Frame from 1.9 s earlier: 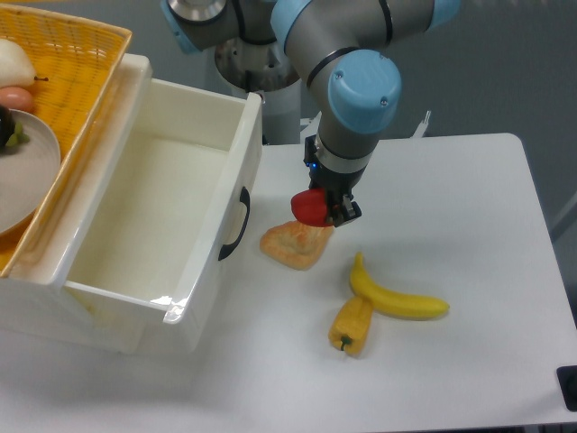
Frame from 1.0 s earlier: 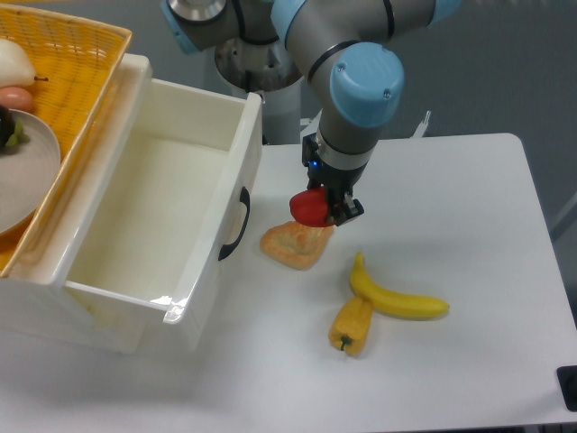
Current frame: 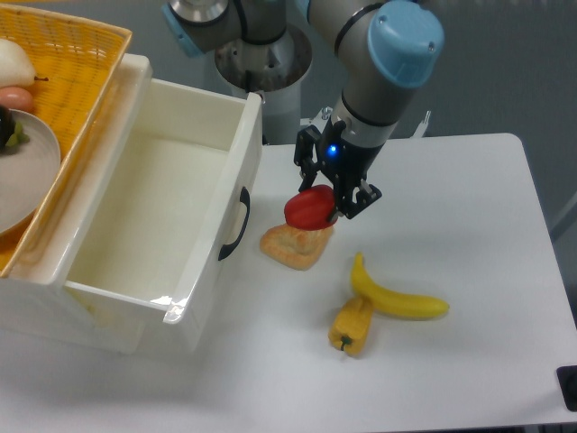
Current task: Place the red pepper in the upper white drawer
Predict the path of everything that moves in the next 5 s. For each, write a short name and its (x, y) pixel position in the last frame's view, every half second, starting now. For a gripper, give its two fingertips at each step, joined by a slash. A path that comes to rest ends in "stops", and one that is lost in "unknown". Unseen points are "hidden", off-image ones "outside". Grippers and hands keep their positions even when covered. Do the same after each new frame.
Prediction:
red bell pepper: (310, 207) (286, 194) (260, 180) (231, 166) (209, 164) (190, 166) (174, 169) (165, 175) (159, 178) (154, 181) (153, 183)
gripper: (325, 213)/(308, 196) (300, 198)/(279, 181) (277, 182)/(254, 167) (242, 169)/(219, 153) (222, 166)/(197, 152) (204, 167)/(179, 153) (190, 171)/(165, 156) (179, 179)/(154, 164) (179, 183)/(154, 167) (170, 184)/(146, 168) (170, 187)/(147, 171)

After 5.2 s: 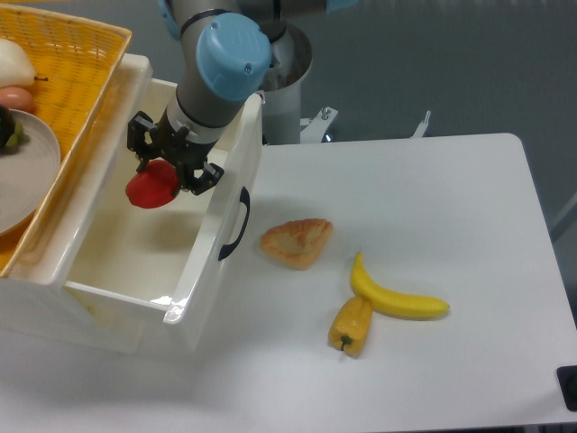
red bell pepper: (152, 184) (151, 185) (150, 185) (147, 186) (145, 187) (143, 189) (140, 189) (135, 189) (139, 197) (142, 213) (142, 219)
gripper: (168, 187)/(145, 171) (169, 189)/(145, 173) (166, 189)/(142, 173) (162, 188)/(138, 172) (161, 190)/(138, 174) (160, 192)/(137, 175) (154, 193)/(131, 176) (151, 192)/(128, 175) (149, 193)/(125, 175) (175, 201)/(132, 170) (193, 201)/(149, 170)

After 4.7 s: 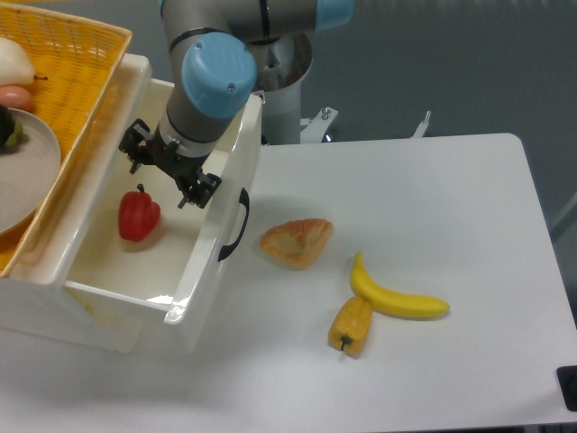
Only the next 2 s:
gripper: (180, 202)/(136, 170) (196, 196)/(151, 165) (203, 188)/(157, 157) (247, 185)/(193, 154) (306, 178)/(253, 150)

